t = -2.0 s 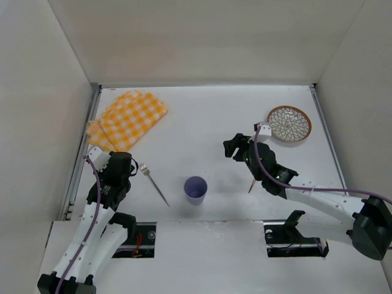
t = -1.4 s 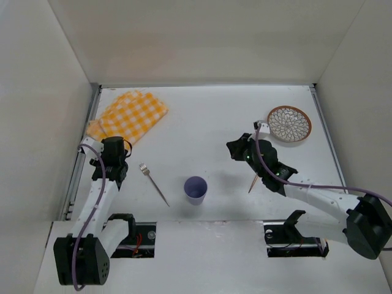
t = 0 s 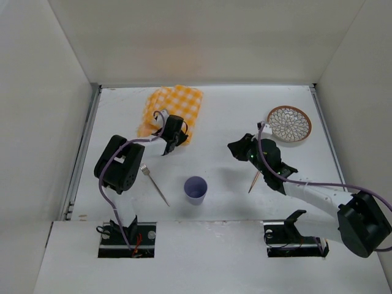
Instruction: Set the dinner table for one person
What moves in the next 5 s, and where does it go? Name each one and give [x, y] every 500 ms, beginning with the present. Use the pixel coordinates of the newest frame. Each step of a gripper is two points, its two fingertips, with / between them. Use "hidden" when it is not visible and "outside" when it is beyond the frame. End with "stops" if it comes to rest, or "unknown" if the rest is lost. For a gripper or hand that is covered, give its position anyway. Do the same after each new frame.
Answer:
yellow checkered cloth: [173, 115] [187, 120] [189, 121] [189, 121] [194, 123] [194, 129] stops
robot's left gripper: [183, 137]/[184, 136] [199, 139]/[205, 136] [169, 128]/[177, 122] [171, 137]/[176, 133] [189, 142]/[191, 140] [177, 140]/[184, 136] [163, 155]/[169, 150] [149, 157]/[155, 151] [151, 160]/[157, 153] [162, 165]/[171, 158] [167, 163]/[176, 157]
robot's right gripper: [229, 144]/[230, 144] [230, 142]/[233, 143] [229, 142]/[235, 144] [216, 151]/[224, 151] [216, 151]/[224, 151] [213, 151]/[215, 151] [186, 141]/[196, 138] [177, 146]/[189, 138] [181, 145]/[186, 142] [186, 141]/[187, 141] [181, 137]/[190, 134]

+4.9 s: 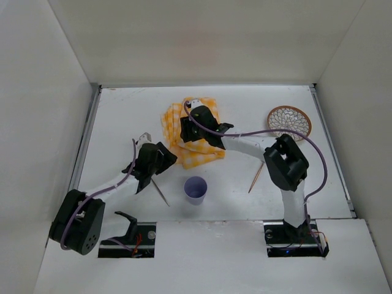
yellow checkered cloth: [194, 132] [194, 132] [194, 132] [196, 132] [200, 130] [202, 129] [201, 133] [200, 136] stops
robot's left gripper: [167, 163]/[176, 157] [168, 165]/[177, 159] [169, 166]/[178, 161] [172, 163]/[181, 158] [182, 155]/[185, 153] [167, 148]/[169, 147] [156, 151]/[157, 150] [151, 154]/[154, 151] [151, 152]/[156, 148] [165, 160]/[170, 157] [163, 158]/[168, 154]
robot's right gripper: [181, 136]/[190, 133] [178, 144]/[187, 140] [181, 143]/[181, 143] [196, 122]/[196, 122] [223, 119]/[223, 119] [248, 123]/[248, 123] [252, 143]/[252, 143] [251, 151]/[254, 154] [246, 151]/[249, 152] [232, 155]/[232, 155] [231, 152]/[236, 155]

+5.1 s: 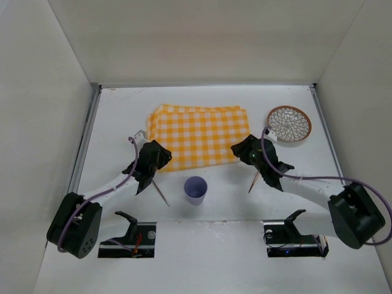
flower-patterned plate: [289, 124] [289, 124] [289, 124] [288, 124] [285, 126] [249, 120] [199, 127] [199, 132] [197, 133] [196, 135] [196, 136]
robot's right gripper: [233, 147]/[238, 150] [282, 131]/[289, 141] [294, 136]/[298, 146] [291, 137]/[293, 142] [291, 140]/[291, 140] [249, 120]/[249, 120] [214, 136]/[214, 136] [214, 139]/[214, 140] [213, 139]/[214, 140] [211, 141]/[211, 142] [214, 141]/[219, 145]

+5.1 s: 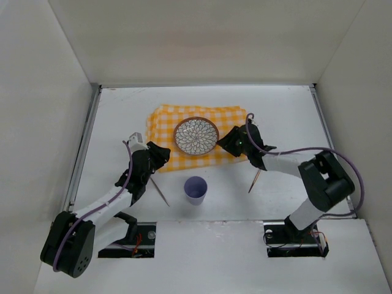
purple cup: [195, 190] [195, 190] [195, 190] [208, 153] [222, 117] [234, 108] stops
robot's right gripper: [217, 142]/[223, 146] [211, 154]/[215, 153] [198, 179]/[206, 174] [200, 175]/[200, 175] [241, 103]/[241, 103] [245, 104]/[245, 104] [246, 103]/[246, 103] [244, 103]/[249, 104] [253, 104]/[259, 106] [262, 160]/[265, 162] [258, 169]/[261, 170]

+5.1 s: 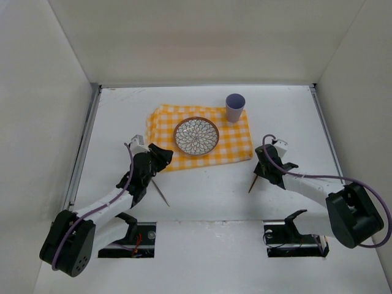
copper spoon: [260, 169] [260, 168] [242, 156] [227, 143] [227, 140] stops
robot's left gripper: [165, 155]/[171, 151] [164, 155]/[170, 151] [165, 155]/[171, 151] [164, 155]/[170, 151] [164, 155]/[170, 151] [161, 155]/[167, 151] [155, 158]/[159, 156] [146, 186]/[152, 182] [151, 188]/[158, 184] [153, 187]/[158, 185] [154, 189]/[157, 188]
robot's right gripper: [257, 169]/[260, 170] [259, 167]/[259, 167] [233, 148]/[233, 148] [227, 141]/[227, 141] [226, 136]/[226, 136] [226, 137]/[230, 137] [227, 140]/[227, 140] [227, 144]/[231, 144] stops

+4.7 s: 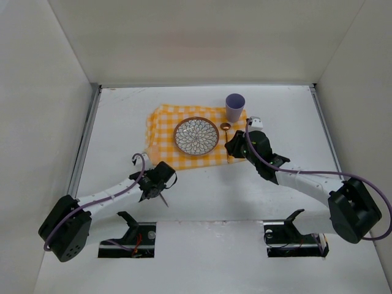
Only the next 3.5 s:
silver fork: [153, 183] [156, 183] [158, 158] [162, 145] [165, 142] stops
robot's left gripper: [154, 187]/[157, 185] [155, 184]/[158, 184] [164, 154]/[167, 154] [163, 145]/[166, 145] [165, 145]/[167, 145] [162, 144]/[169, 144] [139, 150]/[147, 145] [119, 172]/[126, 164]
robot's right gripper: [225, 144]/[229, 145] [228, 143]/[231, 143] [228, 143]/[232, 143] [228, 143]/[231, 143] [228, 143]/[231, 144] [228, 144]/[231, 144] [248, 138]/[248, 138] [266, 139]/[269, 142]

